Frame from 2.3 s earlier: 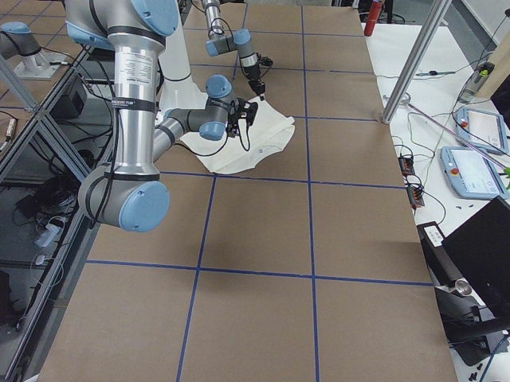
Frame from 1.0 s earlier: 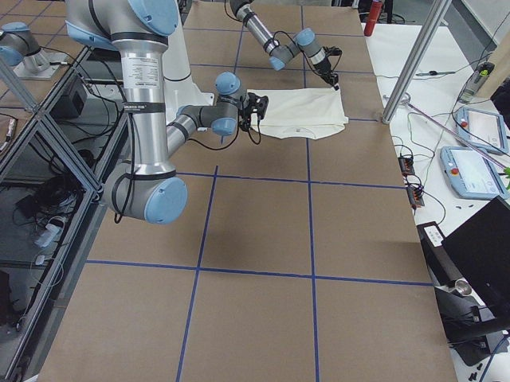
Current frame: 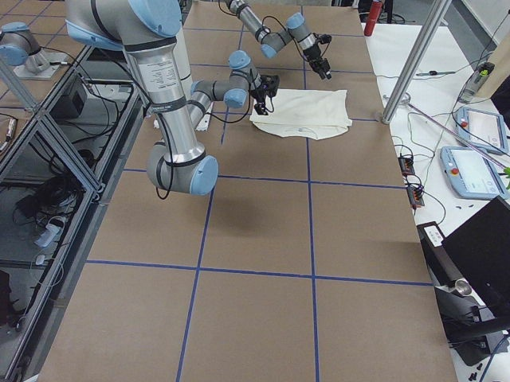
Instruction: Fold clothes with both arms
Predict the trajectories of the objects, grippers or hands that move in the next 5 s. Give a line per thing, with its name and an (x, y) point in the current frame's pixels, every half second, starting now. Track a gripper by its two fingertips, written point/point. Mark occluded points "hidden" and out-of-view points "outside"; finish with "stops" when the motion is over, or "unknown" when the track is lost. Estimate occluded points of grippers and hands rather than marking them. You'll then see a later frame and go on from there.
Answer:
robot's left gripper: (324, 79)/(330, 79) (318, 73)/(323, 73) (316, 73)/(322, 73) (316, 73)/(322, 73) stops
robot's right gripper: (271, 99)/(267, 115) (264, 108)/(269, 120) (259, 115)/(265, 125) (261, 123)/(269, 132) (262, 131)/(271, 139) (272, 116)/(281, 125) (282, 117)/(290, 126) (294, 131)/(303, 139) (297, 120)/(302, 131) (276, 102)/(274, 116) (259, 106)/(254, 118)

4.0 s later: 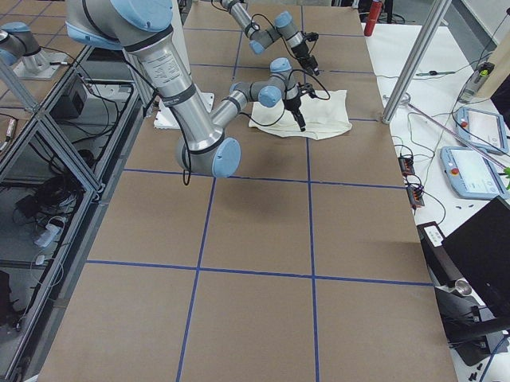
robot's left gripper: (312, 75)/(318, 75) (312, 74)/(318, 74) (312, 74)/(318, 74) (312, 74)/(318, 73) (312, 74)/(318, 73) (312, 74)/(318, 73) (312, 74)/(317, 73) (312, 73)/(317, 73) (295, 73)/(300, 72) (264, 82)/(270, 82) (249, 89)/(255, 90)
robot's right gripper: (297, 120)/(303, 131) (276, 102)/(274, 116) (259, 106)/(254, 117) (256, 111)/(251, 122) (260, 116)/(255, 127) (259, 120)/(254, 130) (258, 124)/(257, 126) (259, 122)/(259, 123) (256, 118)/(256, 119) stops

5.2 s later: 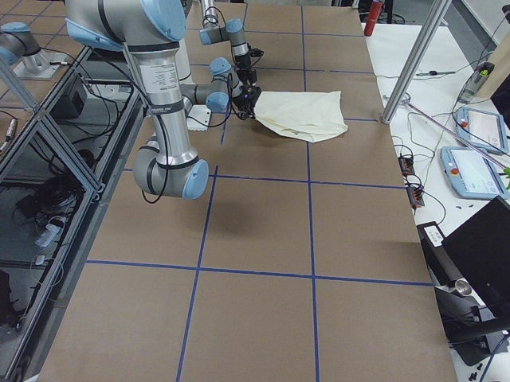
cream white garment: (300, 115) (300, 115) (300, 115) (300, 115) (284, 115) (268, 115) (256, 115) (262, 117) (266, 119) (268, 120) (270, 121)
robot's left gripper: (248, 90)/(254, 91) (247, 92)/(253, 92) (245, 93)/(250, 95) (248, 94)/(248, 94) (250, 85)/(250, 85) (230, 75)/(230, 75) (226, 67)/(226, 67) (255, 71)/(256, 71) (276, 79)/(276, 79) (288, 88)/(289, 88) (299, 93)/(299, 93)
robot's right gripper: (254, 118)/(254, 118) (254, 118)/(254, 119) (254, 118)/(254, 118) (254, 118)/(253, 118) (251, 113)/(250, 114) (227, 106)/(227, 106) (219, 97)/(218, 98) (239, 102)/(238, 102) (259, 114)/(259, 114) (270, 121)/(270, 121) (285, 125)/(283, 129)

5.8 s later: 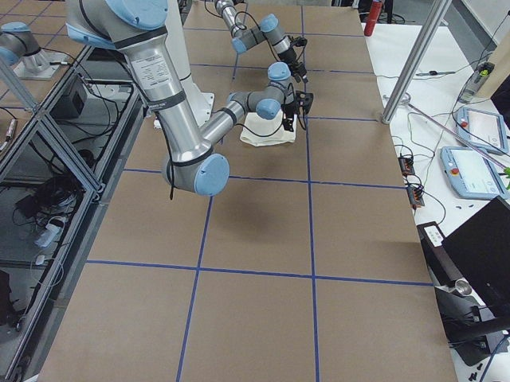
robot's left gripper: (300, 82)/(307, 83) (299, 80)/(305, 80) (299, 80)/(305, 80) (298, 79)/(305, 80) (300, 78)/(306, 79) (299, 79)/(306, 79) (298, 80)/(305, 80) (297, 81)/(303, 82) (294, 84)/(300, 84) (294, 84)/(300, 84) (281, 96)/(282, 96)
robot's right gripper: (298, 115)/(292, 131) (290, 113)/(283, 127) (289, 121)/(283, 131) (286, 123)/(279, 131) (285, 124)/(278, 131) (286, 127)/(279, 133) (282, 129)/(279, 132) (286, 130)/(286, 130) (292, 136)/(292, 136) (298, 138)/(295, 141) (300, 136)/(297, 139)

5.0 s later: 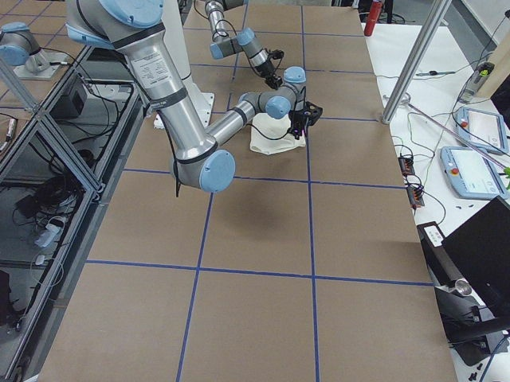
robot's left gripper: (282, 95)/(284, 95) (274, 100)/(274, 100) (272, 102)/(272, 102) (272, 102)/(272, 102) (272, 97)/(273, 97) (279, 84)/(279, 84) (288, 61)/(288, 61) (294, 33)/(294, 33) (294, 7)/(291, 11) outside/(281, 6) outside/(274, 6)
robot's right gripper: (300, 136)/(297, 140) (300, 132)/(297, 136) (299, 130)/(296, 133) (299, 127)/(296, 131) (296, 126)/(293, 131) (295, 124)/(291, 129) (291, 126)/(288, 135) (295, 149)/(295, 168) (299, 197)/(308, 219) (283, 234)/(295, 259) (279, 236)/(290, 262)

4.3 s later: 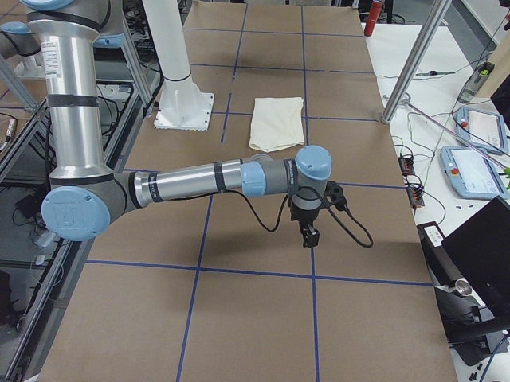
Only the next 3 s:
robot's left gripper: outside/(287, 5) outside/(275, 6) outside/(275, 4) outside/(280, 3) stops
robot's right gripper: (294, 221)/(305, 245) (278, 238)/(289, 264) (281, 230)/(292, 255) (286, 218)/(294, 243) (286, 215)/(293, 240) (286, 212)/(294, 237) (286, 209)/(294, 234)

